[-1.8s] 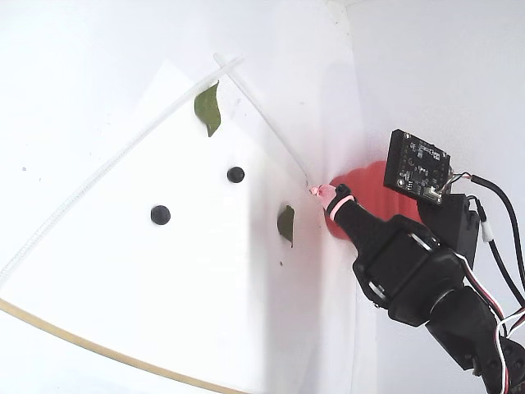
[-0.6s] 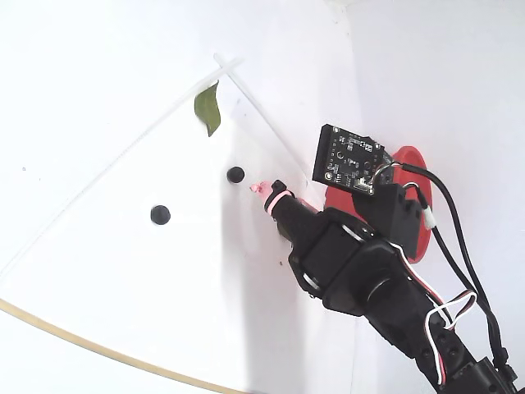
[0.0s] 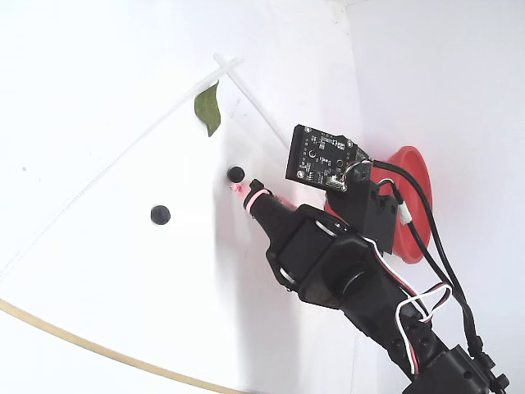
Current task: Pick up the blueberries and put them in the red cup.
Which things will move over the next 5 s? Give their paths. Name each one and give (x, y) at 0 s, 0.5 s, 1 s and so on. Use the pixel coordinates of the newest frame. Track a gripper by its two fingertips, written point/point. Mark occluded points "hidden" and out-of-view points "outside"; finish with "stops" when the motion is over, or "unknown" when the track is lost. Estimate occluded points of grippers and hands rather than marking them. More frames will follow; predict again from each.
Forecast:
black gripper with pink fingertips: (234, 187)/(278, 199) (231, 181)/(273, 193) (228, 170)/(269, 183) (222, 167)/(262, 179) (223, 161)/(262, 174) (218, 162)/(255, 175) (219, 167)/(253, 178) (227, 172)/(256, 182) (238, 176)/(263, 185) (268, 180)/(292, 190) (297, 187)/(319, 197)

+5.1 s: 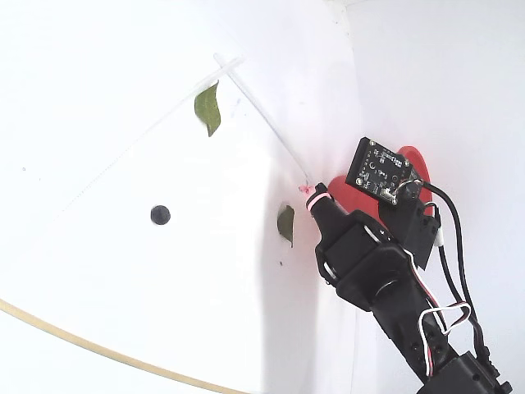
black gripper with pink fingertips: (303, 189)/(324, 199) (335, 193)/(353, 204) (353, 204)/(371, 214) (377, 210)/(393, 221) (414, 209)/(426, 221) (434, 210)/(444, 223) (431, 206)/(442, 220) (421, 200)/(436, 214) (396, 195)/(416, 208) (358, 191)/(382, 205) (320, 189)/(350, 202)

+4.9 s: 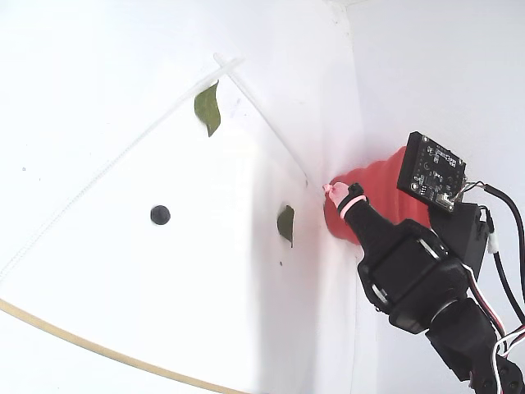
black gripper with pink fingertips: (327, 189)/(355, 203) (293, 188)/(330, 200) (255, 193)/(299, 202) (221, 210)/(267, 214) (203, 225)/(250, 226) (179, 238)/(224, 237) (157, 246)/(200, 246) (148, 239)/(192, 241) (144, 227)/(188, 230) (138, 221)/(181, 223) (134, 217)/(175, 220)

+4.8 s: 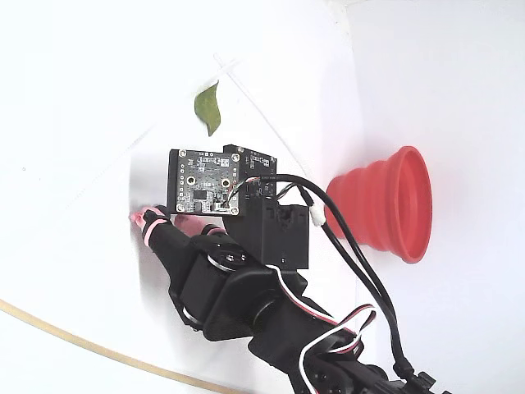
blueberry: (160, 215) (160, 215) (160, 215) (171, 216) (198, 217) (225, 219) (250, 225) hidden hidden hidden hidden
black gripper with pink fingertips: (134, 218)/(176, 221) (134, 215)/(174, 219) (134, 212)/(171, 217) (145, 211)/(180, 216) (172, 213)/(207, 217) (200, 214)/(234, 218) (232, 220)/(266, 223) (266, 224)/(298, 229) (285, 231)/(314, 237) (309, 234)/(336, 242) (335, 235)/(359, 244)

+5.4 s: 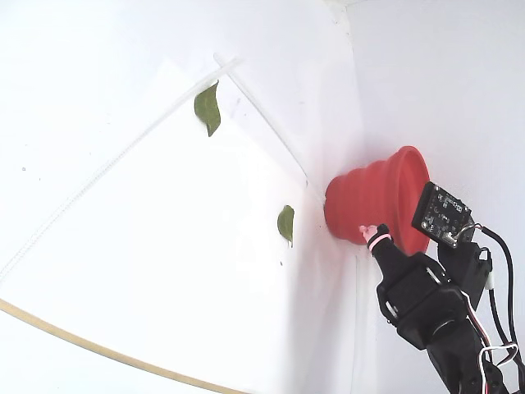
black gripper with pink fingertips: (363, 230)/(382, 240) (397, 221)/(413, 232) (429, 217)/(441, 230) (430, 215)/(441, 229) (429, 212)/(439, 227) (427, 208)/(437, 227) (425, 204)/(435, 228) (441, 202)/(449, 234) (452, 204)/(455, 237) (457, 217)/(455, 253) (460, 227)/(454, 265)

